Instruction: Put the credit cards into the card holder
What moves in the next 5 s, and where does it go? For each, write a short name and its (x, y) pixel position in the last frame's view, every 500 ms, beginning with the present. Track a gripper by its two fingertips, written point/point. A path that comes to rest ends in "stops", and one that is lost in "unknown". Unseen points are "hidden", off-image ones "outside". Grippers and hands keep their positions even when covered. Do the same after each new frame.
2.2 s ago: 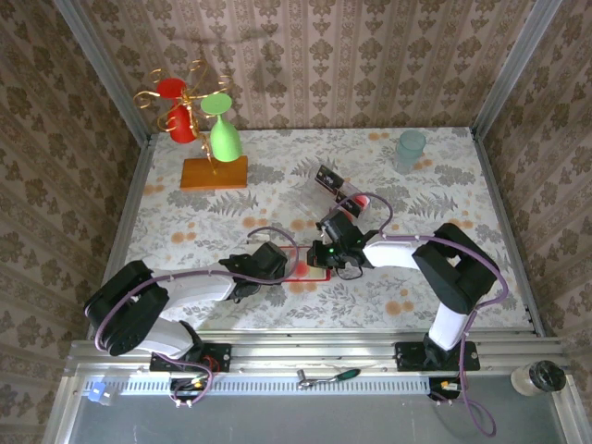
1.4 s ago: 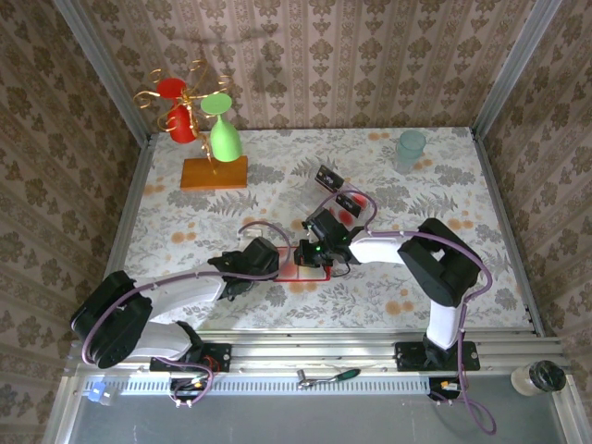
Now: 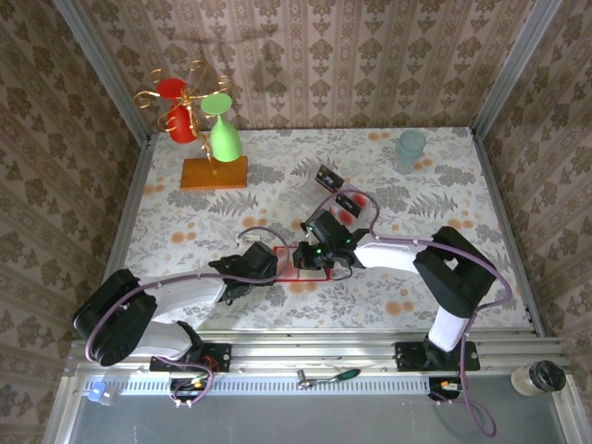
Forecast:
robot's left gripper: (234, 263)/(266, 265) (235, 253)/(268, 255) (252, 250)/(284, 254) (261, 254)/(293, 259) (268, 251)/(300, 257) (269, 253)/(301, 259) (270, 253)/(302, 259) (270, 253)/(302, 259) (271, 256)/(302, 262) stops
robot's right gripper: (295, 262)/(296, 263) (302, 248)/(309, 248) (314, 252)/(318, 252) (317, 251)/(320, 250) (312, 253)/(314, 253) (312, 253)/(313, 253) (318, 250)/(319, 250) (312, 251)/(313, 251) (310, 250)/(311, 250) (308, 250)/(311, 250) (306, 247)/(318, 248)

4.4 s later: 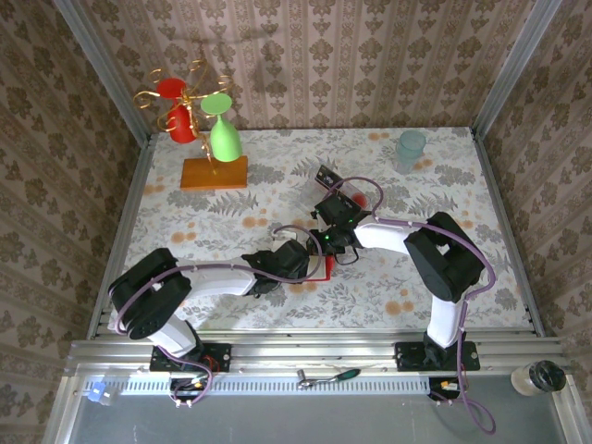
robot's left gripper: (272, 258)/(299, 263) (272, 259)/(299, 264) (273, 259)/(299, 264) (272, 258)/(299, 264) (248, 251)/(279, 254) (235, 253)/(266, 254) (236, 252)/(268, 252) (242, 250)/(274, 251) (242, 250)/(275, 251) (247, 259)/(278, 262) (245, 263)/(277, 264)
robot's right gripper: (309, 250)/(311, 250) (305, 245)/(316, 246) (306, 251)/(318, 252) (300, 250)/(311, 251) (287, 248)/(301, 250) (271, 256)/(286, 258) (279, 251)/(293, 253) (292, 251)/(293, 251) (289, 260)/(290, 260) (289, 259)/(289, 260) (293, 242)/(296, 243)

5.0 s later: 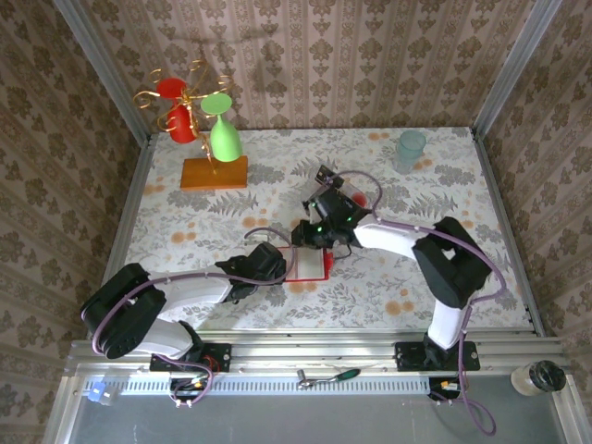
black VIP card: (348, 204) (348, 204) (348, 204) (346, 203) (337, 190) (323, 201) (306, 233) (292, 258) (293, 256) (300, 247) (300, 247)
robot's right gripper: (293, 241)/(297, 242) (338, 198)/(349, 197) (347, 196)/(355, 193) (349, 195)/(350, 195) (346, 190)/(347, 190) (328, 215)/(329, 214) (298, 249)/(299, 249) (297, 251)/(298, 251) (296, 251)/(296, 251) (309, 244)/(309, 244) (306, 242)/(306, 242)

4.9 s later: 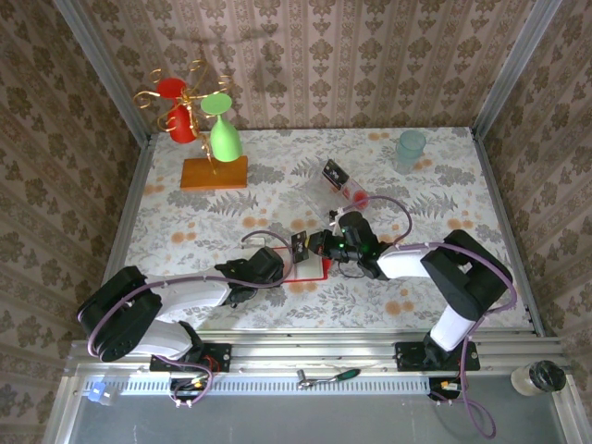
black VIP card: (300, 247) (300, 249) (301, 251) (302, 253) (302, 253) (300, 253) (300, 256) (301, 259) stops
robot's right gripper: (306, 242)/(307, 242) (308, 246)/(308, 246) (308, 248)/(309, 248) (309, 248)/(309, 248) (310, 249)/(310, 249) (308, 249)/(308, 249) (309, 252)/(310, 252) (308, 255)/(308, 255) (309, 257)/(309, 257) stops

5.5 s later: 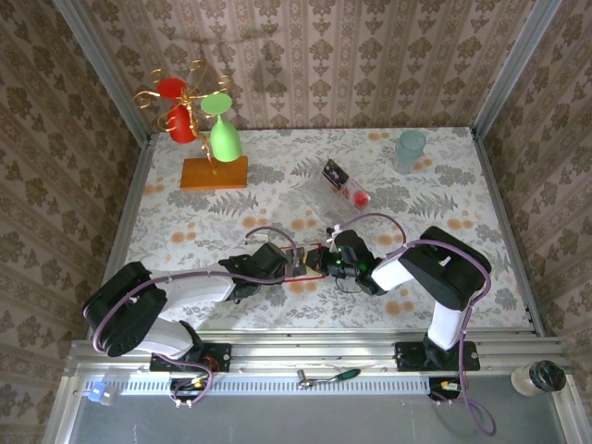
black VIP card: (296, 263) (296, 262) (296, 263) (284, 264) stops
robot's left gripper: (243, 262)/(275, 264) (230, 266)/(262, 266) (229, 267)/(261, 266) (229, 267)/(261, 266) (222, 263)/(255, 260) (222, 267)/(254, 266) (227, 263)/(259, 263) stops
robot's right gripper: (304, 258)/(305, 259) (301, 253)/(311, 254) (304, 257)/(306, 257) (291, 258)/(292, 258) (291, 257)/(293, 257) (292, 261)/(293, 261) (288, 267)/(288, 267) (288, 264)/(288, 264) (291, 253)/(292, 252) (290, 254)/(291, 254) (286, 256)/(286, 256)

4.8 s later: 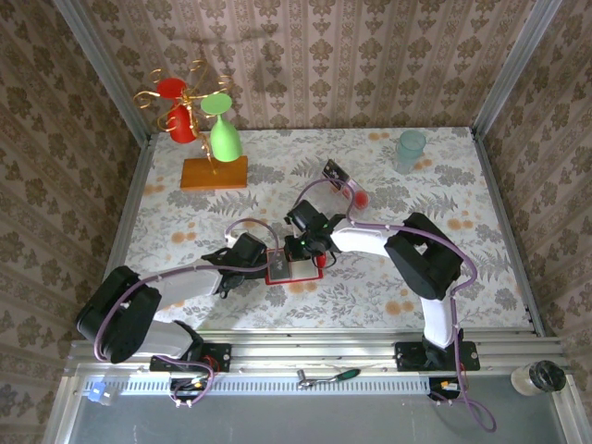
red card holder: (295, 265) (295, 265) (295, 265) (295, 265) (298, 265) (303, 265) (303, 265) (303, 264) (305, 263) (310, 261) (315, 260)
black VIP card: (279, 265) (279, 265) (279, 265) (279, 265) (282, 265) (289, 265) (289, 265) (289, 264) (291, 261) (294, 259) hidden
robot's left gripper: (225, 262)/(257, 261) (226, 262)/(258, 261) (225, 260)/(258, 259) (227, 253)/(260, 252) (240, 247)/(271, 244) (269, 255)/(298, 255) (273, 254)/(302, 254) (272, 253)/(301, 253) (279, 249)/(308, 250) (292, 242)/(320, 243) (307, 244)/(335, 245)
robot's right gripper: (288, 255)/(289, 255) (286, 256)/(286, 256) (286, 248)/(291, 247) (311, 252)/(328, 249) (326, 254)/(327, 254) (339, 256)/(340, 256) (337, 256)/(338, 256) (337, 256)/(338, 256) (335, 256)/(335, 256) (333, 257)/(334, 257) (336, 252)/(343, 252)

